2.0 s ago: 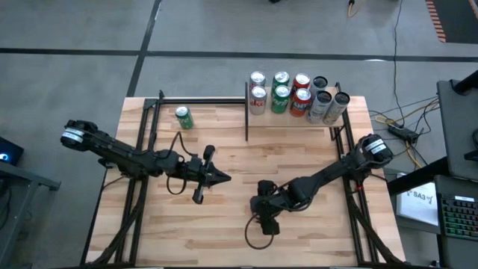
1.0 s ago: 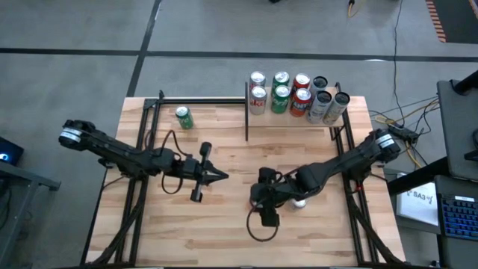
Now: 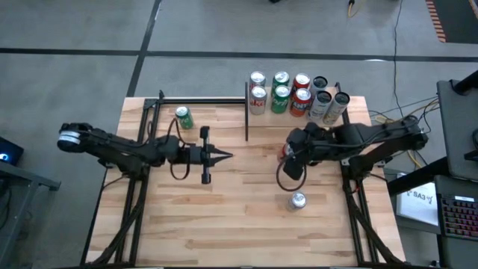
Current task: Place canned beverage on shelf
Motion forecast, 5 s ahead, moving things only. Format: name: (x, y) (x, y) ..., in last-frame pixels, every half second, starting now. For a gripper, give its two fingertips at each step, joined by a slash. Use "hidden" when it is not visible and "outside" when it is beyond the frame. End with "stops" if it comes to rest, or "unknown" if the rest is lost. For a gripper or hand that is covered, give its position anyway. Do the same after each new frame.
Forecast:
red soda can: (288, 152) (282, 155) (275, 158) (270, 160) (269, 159) (266, 157) (265, 156) (264, 154) (257, 152) stops
robot's left gripper: (233, 156)/(233, 156) (253, 164)/(252, 165) (263, 156)/(263, 171) (269, 154)/(269, 171) (269, 153)/(270, 171) (267, 147)/(271, 166) (269, 148)/(271, 164) (268, 146)/(268, 163) (262, 145)/(262, 162) stops
robot's right gripper: (282, 156)/(289, 143) (279, 164)/(286, 152) (274, 165)/(281, 151) (265, 165)/(270, 151) (260, 161)/(267, 147) (257, 158)/(265, 145) (256, 158)/(264, 144) (258, 159)/(268, 139) (268, 165)/(280, 144) (256, 163)/(268, 142) (241, 157)/(254, 139)

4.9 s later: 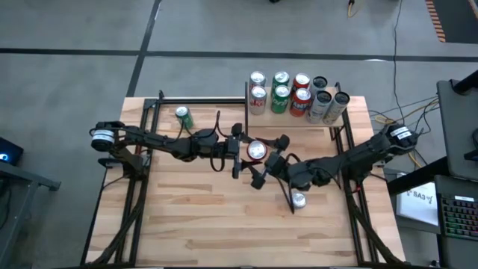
red soda can: (256, 151) (256, 152) (259, 152) (273, 143) (287, 135) (296, 128) (296, 123) stops
robot's left gripper: (263, 144)/(262, 161) (263, 146)/(262, 164) (262, 145)/(261, 163) (255, 139)/(254, 161) (234, 128)/(235, 150) (243, 132)/(244, 154) (266, 140)/(267, 157) (280, 142)/(280, 155) (290, 141)/(291, 149) (290, 133)/(291, 140) (292, 131)/(292, 137)
robot's right gripper: (243, 158)/(256, 139) (242, 153)/(252, 139) (245, 150)/(256, 137) (261, 141)/(273, 130) (284, 128)/(297, 122) (286, 119)/(300, 115) (289, 113)/(302, 110) (286, 113)/(300, 110) (288, 111)/(302, 109) stops

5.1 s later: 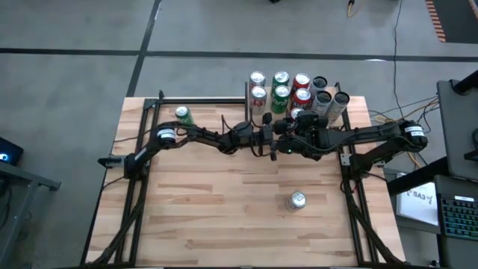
robot's right gripper: (288, 109)/(302, 108) (288, 108)/(303, 107) (287, 109)/(302, 107) (286, 110)/(302, 108) (286, 110)/(302, 108) (286, 109)/(303, 107) (286, 107)/(303, 105) (286, 107)/(303, 105) (286, 106)/(304, 104) (283, 103)/(301, 100) (272, 110)/(284, 105)

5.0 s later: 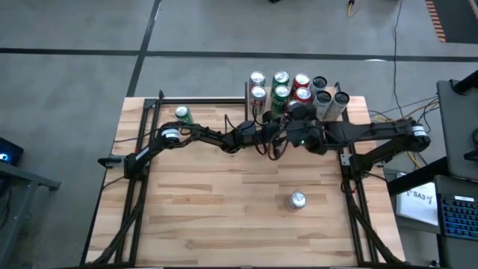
robot's right gripper: (272, 110)/(284, 105) (285, 111)/(285, 111) (287, 110)/(287, 110) (285, 109)/(285, 109) (286, 110)/(286, 110) (289, 111)/(289, 111) (293, 112)/(293, 112) (292, 110)/(292, 110) (294, 120)/(294, 120) (296, 115)/(296, 115) (297, 114)/(297, 114)

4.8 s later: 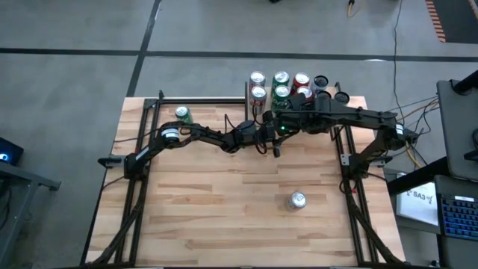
robot's left gripper: (293, 126)/(294, 132) (293, 126)/(294, 132) (293, 126)/(294, 132) (292, 126)/(294, 132) (292, 125)/(294, 131) (292, 124)/(293, 130) (291, 127)/(292, 133) (281, 126)/(282, 132) (254, 124)/(255, 131) (243, 121)/(244, 128) (242, 119)/(244, 126)
robot's right gripper: (297, 114)/(297, 114) (297, 113)/(297, 113) (287, 110)/(287, 110) (293, 110)/(293, 110) (295, 110)/(295, 110) (296, 109)/(296, 109) (294, 106)/(294, 106) (292, 111)/(292, 111) (294, 113)/(294, 113) (295, 111)/(295, 111) (296, 119)/(296, 119)

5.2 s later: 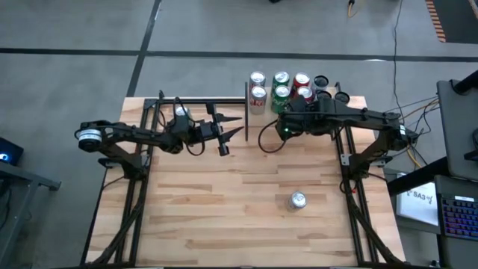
robot's left gripper: (242, 118)/(244, 125) (242, 118)/(244, 125) (242, 118)/(244, 125) (242, 118)/(244, 125) (242, 118)/(244, 125) (241, 118)/(243, 125) (241, 118)/(243, 125) (242, 118)/(244, 125) (242, 118)/(244, 125) (242, 118)/(244, 125) (249, 125)/(250, 129)
robot's right gripper: (296, 117)/(297, 117) (297, 116)/(297, 116) (299, 117)/(299, 117) (301, 114)/(301, 114) (303, 114)/(303, 114) (301, 105)/(301, 105) (300, 105)/(300, 105) (300, 108)/(300, 108) (299, 111)/(299, 111) (301, 107)/(301, 107) (295, 112)/(295, 112)

